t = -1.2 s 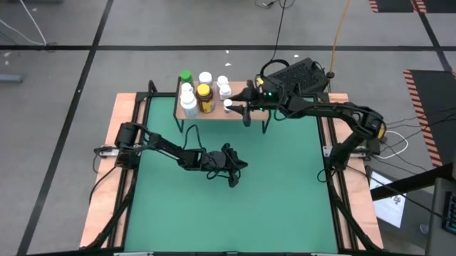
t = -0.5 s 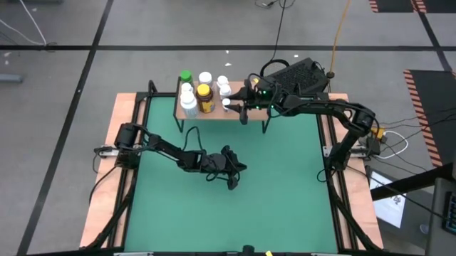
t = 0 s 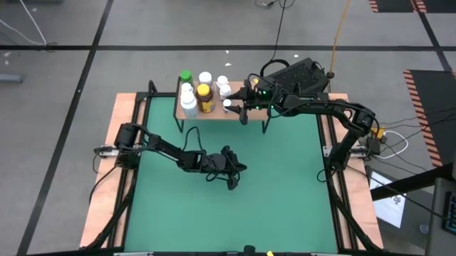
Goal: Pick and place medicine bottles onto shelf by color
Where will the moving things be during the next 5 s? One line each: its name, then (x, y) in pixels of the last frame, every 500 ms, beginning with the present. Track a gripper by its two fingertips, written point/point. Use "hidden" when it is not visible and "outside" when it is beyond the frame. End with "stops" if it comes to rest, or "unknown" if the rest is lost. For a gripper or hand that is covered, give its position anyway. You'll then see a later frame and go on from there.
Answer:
robot's left gripper: (246, 167)/(247, 168) (240, 165)/(241, 166) (216, 158)/(216, 159) (191, 148)/(192, 149) (190, 147)/(190, 148) (186, 146)/(186, 147) (182, 146)/(182, 147) (174, 143)/(174, 144) (177, 147)/(178, 148) (179, 150)/(179, 151) (181, 153)/(181, 154)
robot's right gripper: (225, 106)/(227, 97) (241, 116)/(242, 107) (263, 153)/(263, 150) (279, 161)/(279, 161) (282, 151)/(282, 151) (289, 152)/(289, 152) (287, 154)/(287, 154) stops

